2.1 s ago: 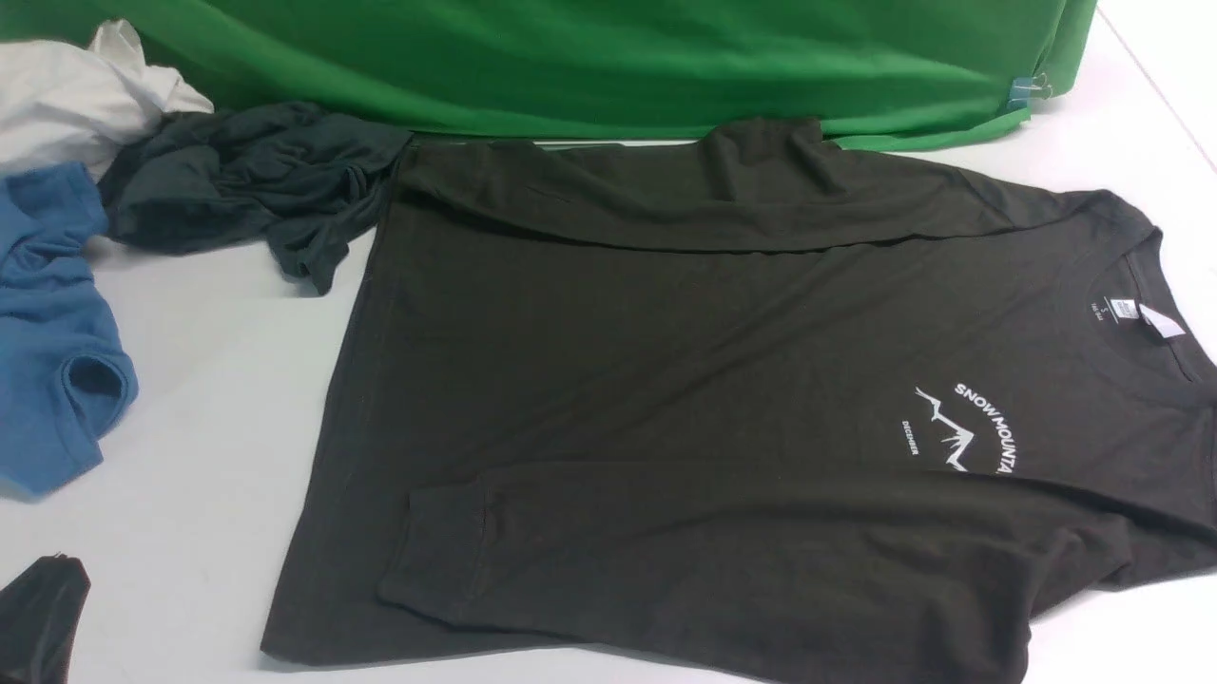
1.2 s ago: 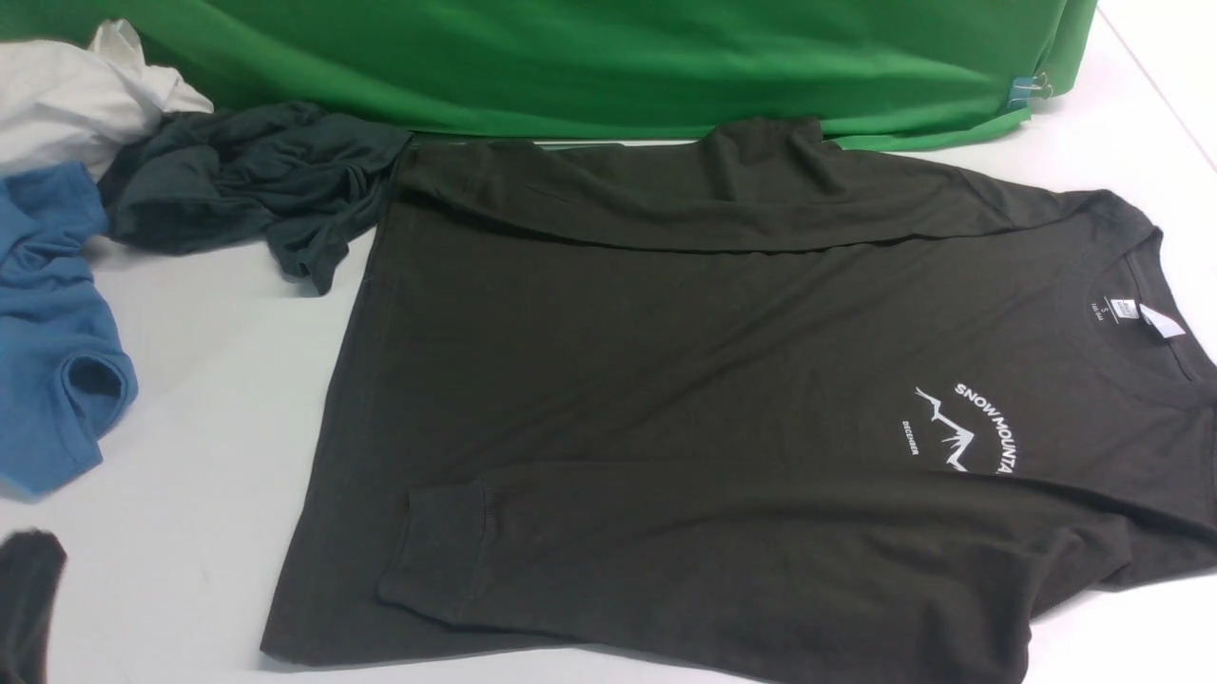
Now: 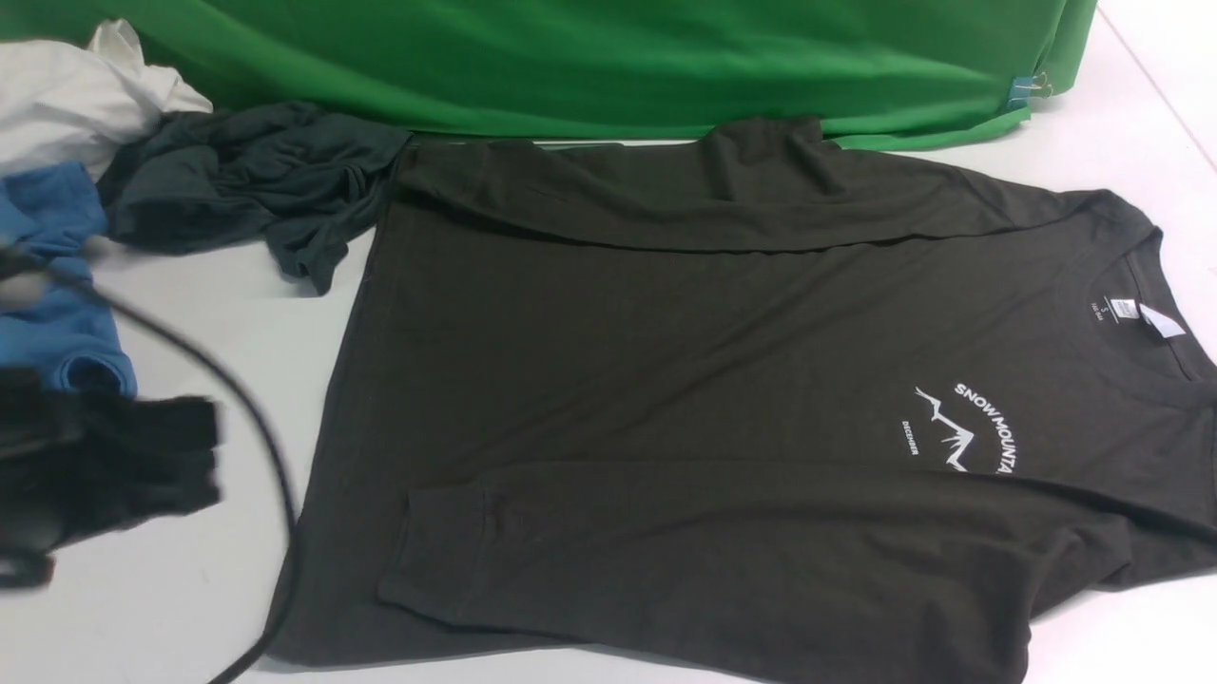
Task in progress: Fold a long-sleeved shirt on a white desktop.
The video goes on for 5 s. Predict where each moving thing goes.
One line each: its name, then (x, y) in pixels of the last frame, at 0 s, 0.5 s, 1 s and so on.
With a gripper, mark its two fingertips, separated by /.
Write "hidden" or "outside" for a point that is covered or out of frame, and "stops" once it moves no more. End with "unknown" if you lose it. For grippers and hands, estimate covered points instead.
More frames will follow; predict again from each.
robot's left gripper: (193, 419)/(196, 420) (391, 481)/(394, 483) (437, 540)/(439, 542) (412, 467)/(449, 496) (422, 488)/(447, 510) (419, 483)/(443, 504) (406, 486)/(449, 511) (409, 487)/(448, 508) (427, 499)/(445, 508) (423, 505)/(431, 510) (418, 488)/(439, 501)

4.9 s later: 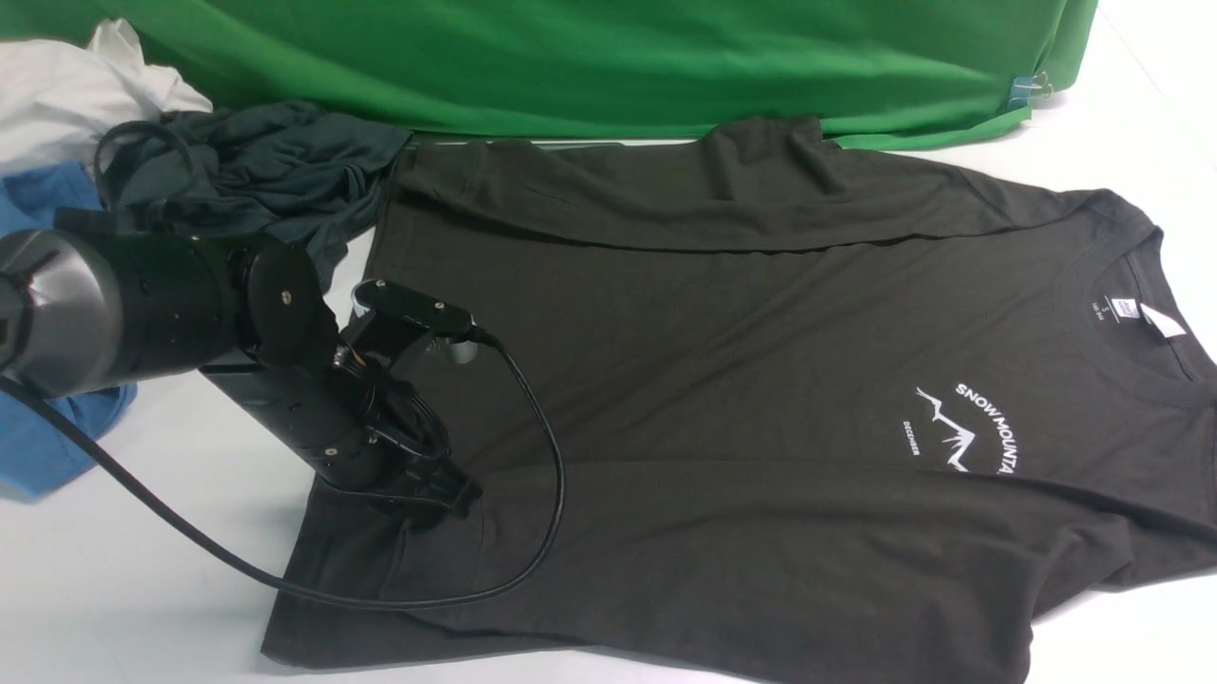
robot's left gripper: (418, 496)/(440, 508) (419, 491)/(439, 504) (426, 503)/(428, 504) (428, 457)/(430, 458) (440, 377)/(443, 378) (426, 321)/(429, 323) (431, 274)/(434, 276) (445, 241)/(447, 243) (453, 255)/(457, 258) (423, 246)/(469, 279) (452, 190)/(456, 197)

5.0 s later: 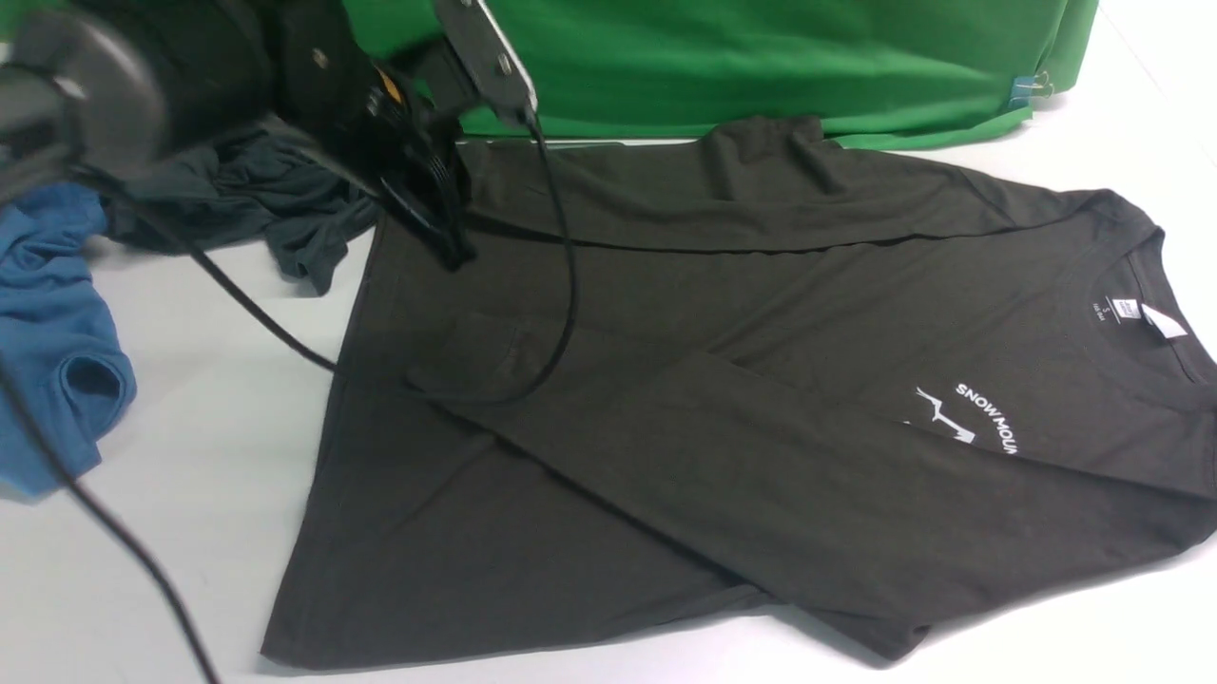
robot's left gripper: (452, 190)/(456, 197) (447, 147)/(451, 201) (440, 157)/(442, 200) (429, 174)/(431, 217) (447, 185)/(448, 200) (437, 195)/(437, 198) (430, 194)/(430, 197) (421, 215)/(421, 218) (409, 245)/(410, 248) (420, 258)/(421, 266) (443, 238)/(463, 290)

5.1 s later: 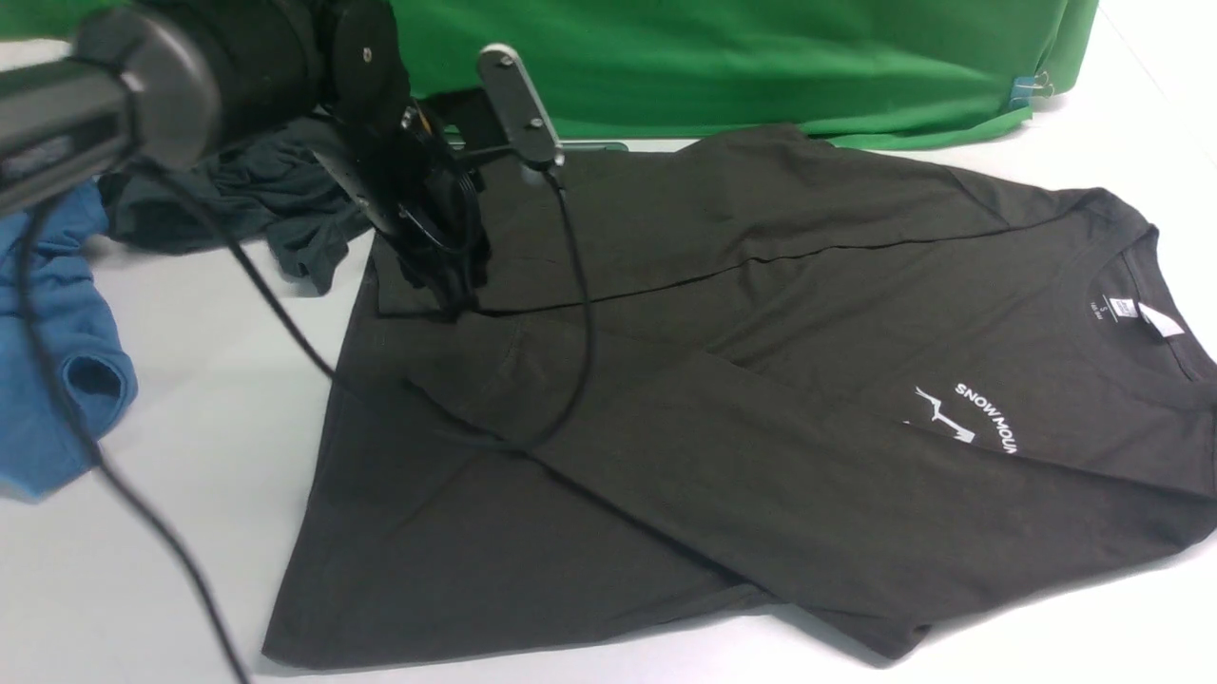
dark long-sleeved shirt: (730, 391) (730, 391) (730, 391) (731, 391) (730, 402) (724, 424) (721, 427) (721, 427) (719, 408) (717, 388) (715, 369)
robot's left gripper: (462, 241)/(474, 277) (429, 563)/(437, 598) (336, 596)/outside (303, 588)/(292, 658) (320, 614)/(321, 624) (295, 630)/(297, 641) (301, 616)/(304, 628) (305, 608)/(308, 619) (292, 626)/(296, 637) (295, 553)/(302, 562) (245, 416)/(254, 421)
robot's right gripper: outside outside outside outside (1184, 442)/(1214, 401) (1110, 558)/(1124, 498) (1148, 593)/(1162, 526) (1123, 594)/(1115, 521) (1147, 579)/(1146, 572) (1205, 554)/(1206, 547) (1051, 334)/(1053, 329)

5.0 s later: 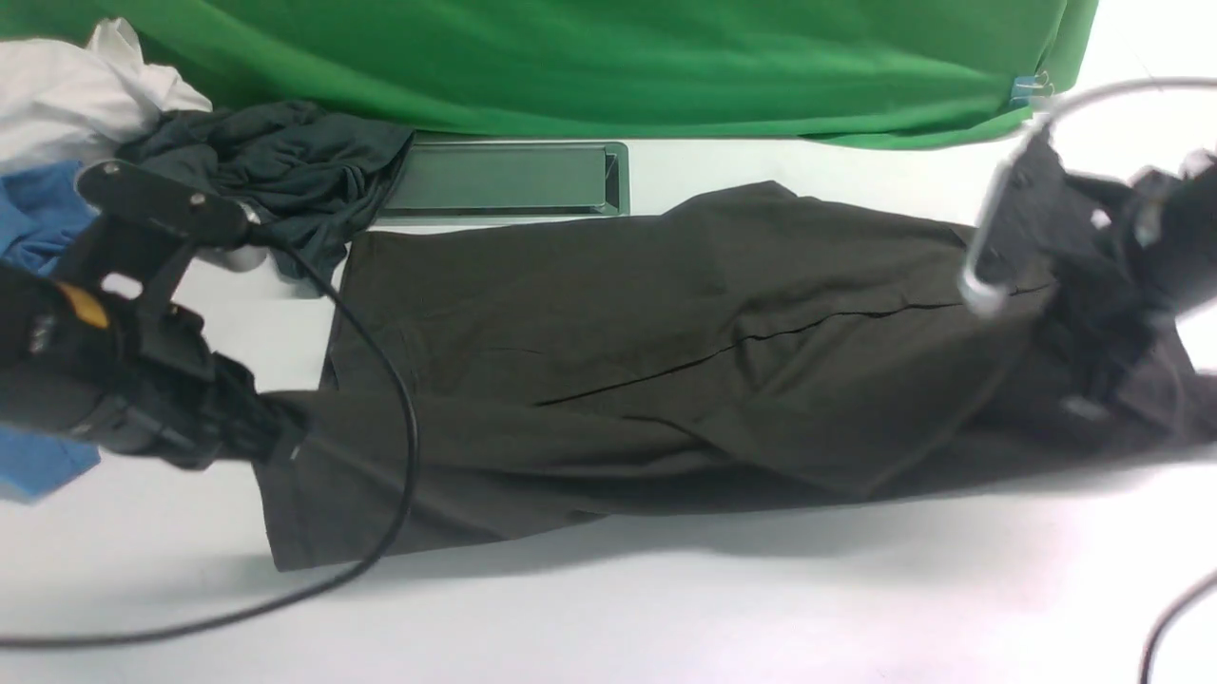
dark long-sleeved shirt: (715, 369) (730, 338) (738, 319) (739, 313) (733, 314) (729, 313) (722, 309) (715, 304) stops
robot's left gripper: (245, 416)/(254, 421) (283, 301)/(292, 305) (315, 244)/(322, 248) (333, 245)/(340, 248) (317, 191)/(358, 212) (433, 239)/(435, 240) (501, 391)/(503, 393) (499, 391)/(500, 393) (489, 395)/(491, 396) (506, 345)/(508, 346) (463, 370)/(465, 371)
robot's right gripper: (1051, 334)/(1053, 329) (1059, 233)/(1062, 228) (1028, 188)/(1031, 184) (976, 194)/(984, 185) (970, 178)/(1013, 146) (830, 299)/(831, 298) (805, 270)/(807, 269) (790, 229)/(791, 228) (796, 74)/(798, 73) (927, 211)/(930, 210) (1010, 296)/(1016, 296)

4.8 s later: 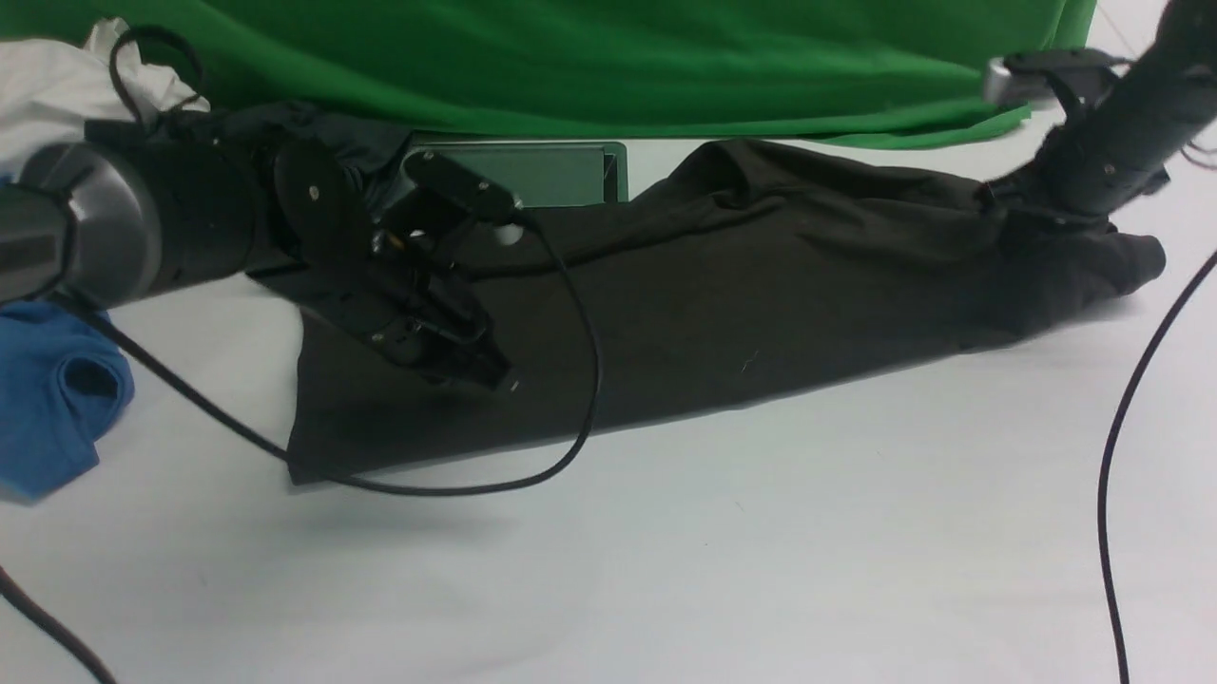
dark long-sleeved shirt: (707, 298) (719, 306) (747, 359) (747, 359) (746, 355) (742, 338) stops
robot's left gripper: (486, 363)/(488, 364) (461, 375)/(463, 376) (459, 331)/(461, 332) (462, 377)/(464, 378) (459, 405)/(461, 406) (452, 403)/(454, 404) (461, 296)/(463, 297) (473, 410)/(474, 411) stops
robot's right gripper: (1004, 248)/(1012, 247) (1024, 352)/(1026, 352) (1055, 392)/(1058, 392) (787, 268)/(790, 267) (801, 270)/(803, 269) (826, 146)/(829, 145) (1110, 206)/(1127, 204) (1096, 334)/(1152, 343) (1078, 341)/(1112, 347) (1103, 326)/(1106, 326) (1129, 294)/(1131, 293)

